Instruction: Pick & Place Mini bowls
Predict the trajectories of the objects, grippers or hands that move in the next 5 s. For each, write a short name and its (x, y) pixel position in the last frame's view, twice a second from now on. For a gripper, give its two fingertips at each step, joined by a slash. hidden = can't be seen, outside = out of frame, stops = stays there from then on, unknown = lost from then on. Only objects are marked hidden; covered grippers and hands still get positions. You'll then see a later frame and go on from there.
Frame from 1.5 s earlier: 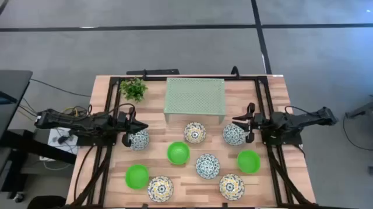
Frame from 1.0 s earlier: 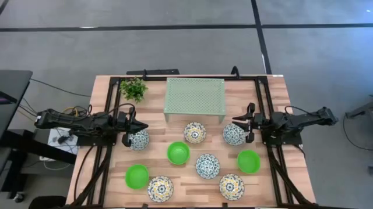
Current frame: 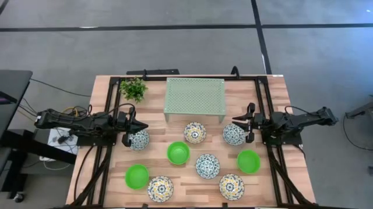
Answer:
robot's left gripper: (148, 126)/(148, 126) (148, 126)/(148, 126) (148, 126)/(148, 126) (148, 126)/(148, 126) (148, 126)/(148, 126) (148, 126)/(148, 126) (148, 126)/(148, 126) (148, 126)/(148, 126) (147, 124)/(147, 125) (147, 120)/(147, 121) (158, 121)/(157, 127)
robot's right gripper: (232, 121)/(232, 118) (232, 121)/(232, 119) (232, 121)/(232, 119) (232, 121)/(232, 119) (232, 121)/(232, 118) (232, 121)/(232, 118) (232, 121)/(232, 118) (232, 122)/(232, 119) (235, 117)/(235, 114) (232, 116)/(232, 113) (206, 127)/(206, 124)

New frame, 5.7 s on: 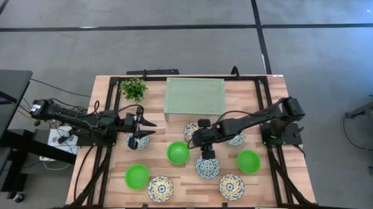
yellow and blue patterned bowl: (195, 133) (195, 132) (197, 131) (199, 124) (209, 100) hidden hidden hidden hidden (219, 91) (219, 91)
robot's left gripper: (157, 126)/(156, 132) (156, 125)/(156, 131) (156, 125)/(155, 130) (155, 123)/(154, 128) (154, 122)/(154, 128) (154, 122)/(154, 128) (154, 122)/(154, 128) (154, 122)/(153, 128) (154, 121)/(153, 127) (154, 121)/(153, 127) (164, 125)/(164, 131)
robot's right gripper: (198, 145)/(198, 138) (200, 144)/(199, 138) (200, 143)/(200, 142) (201, 133)/(201, 132) (212, 109)/(212, 108) (218, 102)/(218, 101) (219, 102)/(219, 101) (218, 102)/(218, 99) (215, 109)/(216, 103) (230, 136)/(231, 131) (239, 152)/(240, 147)

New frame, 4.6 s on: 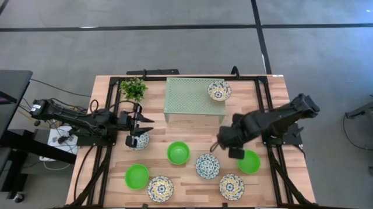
blue and white patterned bowl: (138, 139) (138, 139) (138, 139) (138, 139) hidden hidden hidden hidden (138, 136) (150, 139) (169, 126)
robot's left gripper: (155, 122)/(154, 128) (168, 126)/(167, 132) (144, 139)/(145, 143) (139, 146)/(141, 150) (140, 143)/(142, 147) (141, 144)/(142, 148) (139, 147)/(141, 151) (141, 145)/(142, 149) (140, 148)/(141, 149) (150, 151)/(150, 151) (165, 136)/(165, 136)
robot's right gripper: (233, 141)/(234, 136) (239, 152)/(239, 148) (223, 146)/(224, 142) (219, 148)/(220, 144) stops

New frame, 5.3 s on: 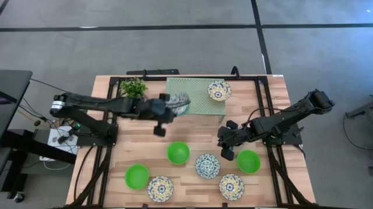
blue and white patterned bowl: (180, 104) (183, 100) (187, 96) (190, 92) (193, 92) stops
robot's left gripper: (177, 114)/(177, 115) (185, 105)/(185, 105) (186, 101)/(186, 101) (188, 102)/(188, 103) (187, 99)/(187, 101) (189, 100)/(188, 104) (189, 97)/(188, 103) (176, 95)/(176, 97) (181, 97)/(181, 97) stops

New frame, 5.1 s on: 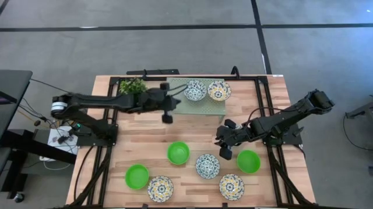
green bowl: (178, 153) (178, 153) (178, 153) (178, 153) (175, 146) (171, 138) (167, 105) (167, 93) (168, 90) stops
robot's left gripper: (180, 102)/(180, 102) (171, 138)/(170, 141) (169, 158)/(167, 163) (171, 160)/(169, 166) (171, 159)/(170, 162) (170, 148)/(170, 148) (168, 108)/(168, 109) (172, 103)/(172, 103) (173, 99)/(173, 99) stops

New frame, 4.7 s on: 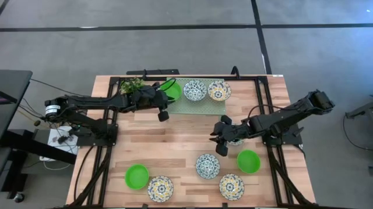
robot's left gripper: (174, 99)/(175, 101) (172, 96)/(172, 99) (157, 99)/(158, 100) (157, 94)/(157, 94) (162, 93)/(162, 93) (163, 94)/(163, 94) (164, 95)/(164, 95) (163, 102)/(164, 104) (163, 121)/(163, 125) (162, 126)/(162, 130) (162, 126)/(162, 129)
robot's right gripper: (209, 139)/(210, 136) (209, 139)/(210, 136) (208, 137)/(209, 133) (208, 137)/(209, 133) (208, 137)/(209, 133) (208, 137)/(209, 133) (208, 137)/(209, 133) (208, 137)/(209, 134) (204, 133)/(206, 129) (208, 141)/(209, 137) (226, 143)/(228, 138)

